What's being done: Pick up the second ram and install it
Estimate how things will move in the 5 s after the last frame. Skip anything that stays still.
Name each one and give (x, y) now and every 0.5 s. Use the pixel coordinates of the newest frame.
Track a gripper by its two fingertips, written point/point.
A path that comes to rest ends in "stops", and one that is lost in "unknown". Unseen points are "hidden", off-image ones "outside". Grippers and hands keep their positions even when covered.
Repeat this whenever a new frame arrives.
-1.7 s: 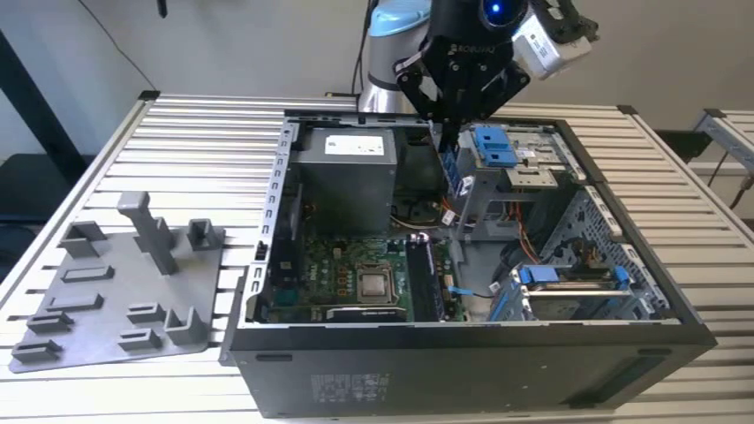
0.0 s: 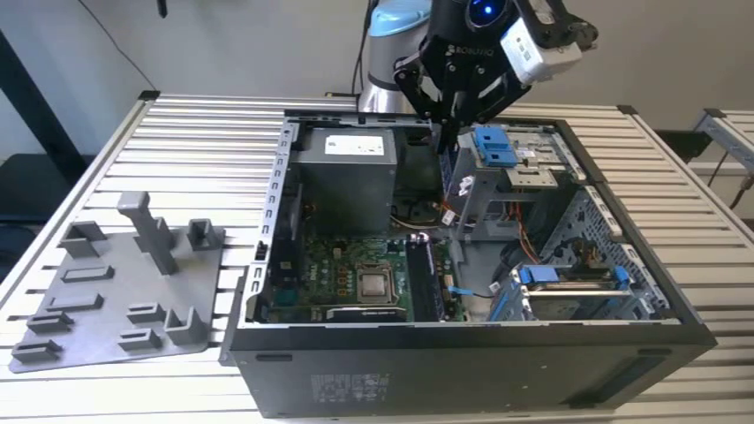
RAM stick with white label: (445, 155) (445, 161) (445, 166) (443, 173) (443, 180) (443, 189) (443, 196) (442, 203) (442, 210) (442, 213) (442, 216)
gripper: (446, 149)/(442, 149) (445, 152)/(441, 152) (444, 158)/(440, 158) (443, 163)/(439, 163) (442, 170)/(438, 170) (443, 179)/(439, 179) (443, 190)/(439, 190) (442, 197)/(438, 197) stops

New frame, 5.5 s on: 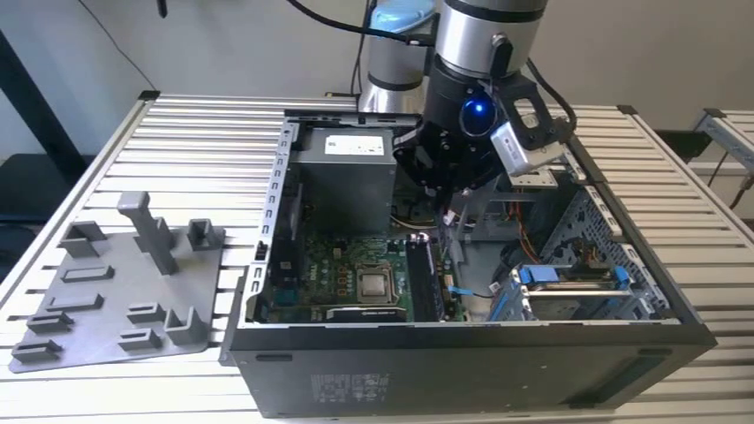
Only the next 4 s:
RAM stick with white label: (442, 219) (441, 222) (441, 226) (441, 229) (440, 232) (438, 236) (437, 240) (436, 244) (435, 247)
gripper: (441, 207)/(438, 207) (441, 211)/(437, 211) (441, 214)/(437, 213) (440, 216)/(437, 216) (440, 220)/(436, 220) (438, 225)/(435, 225) (437, 230)/(434, 230) stops

